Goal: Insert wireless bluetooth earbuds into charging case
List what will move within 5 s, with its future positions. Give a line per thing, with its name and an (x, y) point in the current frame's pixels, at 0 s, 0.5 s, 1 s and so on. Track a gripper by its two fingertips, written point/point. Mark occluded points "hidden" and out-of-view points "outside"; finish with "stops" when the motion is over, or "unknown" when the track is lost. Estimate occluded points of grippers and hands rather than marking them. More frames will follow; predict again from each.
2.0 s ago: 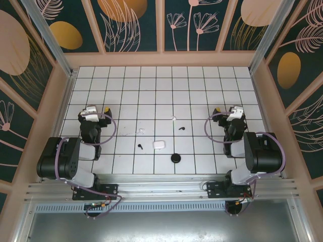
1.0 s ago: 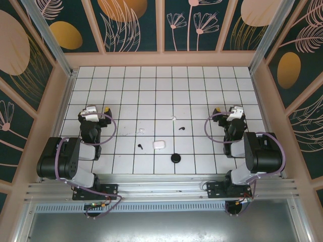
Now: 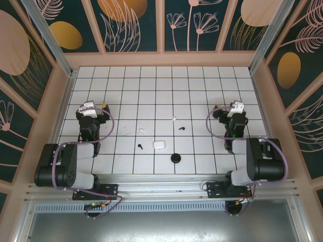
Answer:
round black charging case: (176, 158) (176, 158) (176, 158) (176, 158) (176, 158) hidden hidden hidden (172, 115) (169, 110) (168, 107)
robot's left gripper: (84, 108)/(102, 104) (80, 97)/(97, 90) (117, 114)/(131, 111) (132, 128)/(145, 127) (131, 128)/(146, 127) (142, 123)/(152, 125) (158, 123)/(165, 126) (171, 120)/(174, 121) (172, 117)/(174, 119) (172, 115)/(172, 115) (166, 110)/(166, 110)
robot's right gripper: (220, 105)/(238, 107) (204, 102)/(218, 106) (176, 146)/(188, 147) (171, 157)/(183, 158) (172, 158)/(181, 158) (168, 144)/(176, 145) (171, 116)/(178, 119) (170, 113)/(176, 117) (169, 112)/(175, 116) (171, 108)/(179, 114) (175, 102)/(180, 102)

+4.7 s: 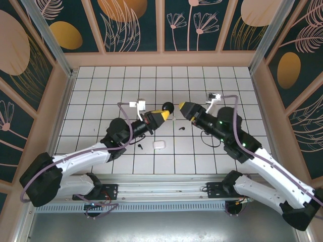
round black charging case: (168, 108) (168, 106) (166, 105) (164, 104) (163, 104) (166, 105) (165, 122) (165, 124) (165, 124) (165, 123) (162, 121)
robot's left gripper: (167, 111)/(167, 111) (166, 108)/(166, 108) (165, 108)/(165, 108) (163, 107)/(163, 107) (162, 107)/(162, 108) (149, 106)/(156, 110) (147, 110)/(155, 121) (158, 120)/(162, 129) (163, 123)/(164, 129) (163, 125)/(163, 127) (160, 123)/(161, 125)
robot's right gripper: (180, 104)/(186, 107) (171, 103)/(175, 102) (171, 101)/(172, 100) (167, 103)/(169, 101) (165, 104)/(166, 103) (168, 104)/(170, 103) (166, 120)/(167, 118) (167, 123)/(167, 121) (167, 124)/(167, 121) (165, 125)/(167, 117) (166, 120)/(170, 112)

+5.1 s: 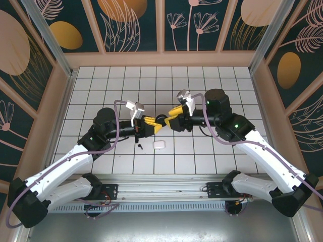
round black charging case: (161, 120) (160, 122) (154, 120) (136, 124) (115, 118) (105, 116) (104, 116) (109, 117) (117, 119) (125, 120) (143, 121)
black earbud: (140, 146) (140, 146) (140, 146) (140, 146) (140, 146) (140, 146) (140, 146) hidden hidden hidden (155, 117)
robot's left gripper: (160, 123)/(160, 124) (158, 126)/(159, 127) (152, 124)/(152, 125) (133, 128)/(135, 128) (114, 123)/(115, 123) (105, 122)/(106, 122) (104, 122)/(106, 122) (104, 122)/(106, 122) (107, 122)/(108, 122) (125, 125)/(126, 126) (143, 125)/(144, 126)
robot's right gripper: (166, 119)/(170, 112) (164, 114)/(169, 109) (167, 109)/(172, 106) (167, 111)/(173, 110) (143, 136)/(148, 134) (135, 145)/(140, 141) (136, 146)/(141, 142) (138, 146)/(141, 143) (142, 141)/(144, 140) (155, 115)/(156, 114) (155, 109)/(157, 108)

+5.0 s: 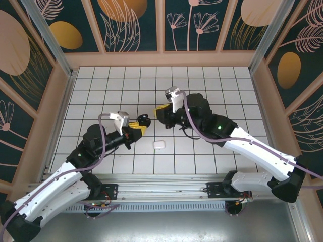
round black charging case: (143, 121) (146, 123) (147, 124) (148, 126) (148, 127) (148, 128) (150, 128) (149, 125) (147, 123) (150, 124) (153, 126)
robot's left gripper: (143, 125)/(144, 126) (146, 127)/(147, 128) (147, 128)/(147, 129) (147, 129)/(148, 130) (148, 131)/(149, 132) (149, 132)/(149, 133) (149, 131)/(149, 133) (148, 130)/(149, 131) (146, 127)/(147, 128) (149, 127)/(149, 128) (152, 130)/(153, 131)
robot's right gripper: (156, 109)/(157, 108) (146, 117)/(147, 116) (144, 119)/(145, 119) (145, 121)/(145, 121) (146, 124)/(146, 123) (145, 125)/(146, 124) (148, 127)/(149, 126) (147, 130)/(152, 122) (161, 110)/(169, 104) (183, 111)/(191, 112) (191, 118)/(195, 119)

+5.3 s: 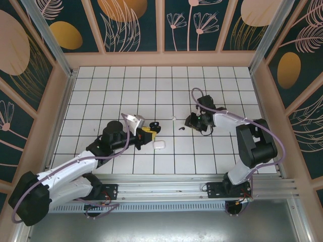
black earbud: (182, 129) (182, 129) (181, 128) (180, 128) (180, 128) (180, 128) hidden (161, 115) hidden hidden hidden
robot's right gripper: (187, 124)/(192, 125) (183, 127)/(185, 128) (183, 125)/(185, 126) (181, 125)/(185, 126) (180, 124)/(182, 125) (182, 122)/(183, 122) (177, 109)/(177, 109) (167, 107)/(167, 107) (161, 112)/(161, 112) (159, 114)/(159, 114) (157, 116)/(157, 116)

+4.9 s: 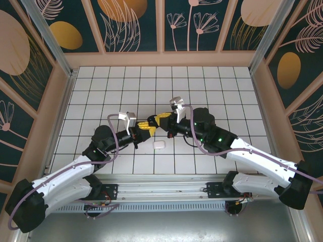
round black charging case: (153, 122) (153, 123) (152, 122) (151, 122) (149, 124) (147, 126) (147, 129) (149, 131) (148, 128) (135, 117) (130, 109)
robot's left gripper: (153, 125)/(154, 126) (153, 125)/(153, 126) (152, 126)/(153, 127) (151, 125)/(152, 126) (150, 127)/(151, 128) (145, 130)/(146, 131) (145, 133)/(146, 134) (148, 134)/(149, 135) (147, 130)/(148, 131) (134, 121)/(135, 121) (130, 112)/(131, 111)
robot's right gripper: (158, 116)/(158, 116) (157, 119)/(158, 118) (155, 122)/(160, 118) (155, 123)/(161, 118) (156, 118)/(163, 114) (157, 113)/(164, 111) (143, 120)/(148, 117) (145, 125)/(148, 123) (155, 122)/(159, 119) (169, 125)/(176, 125) (172, 135)/(179, 137)

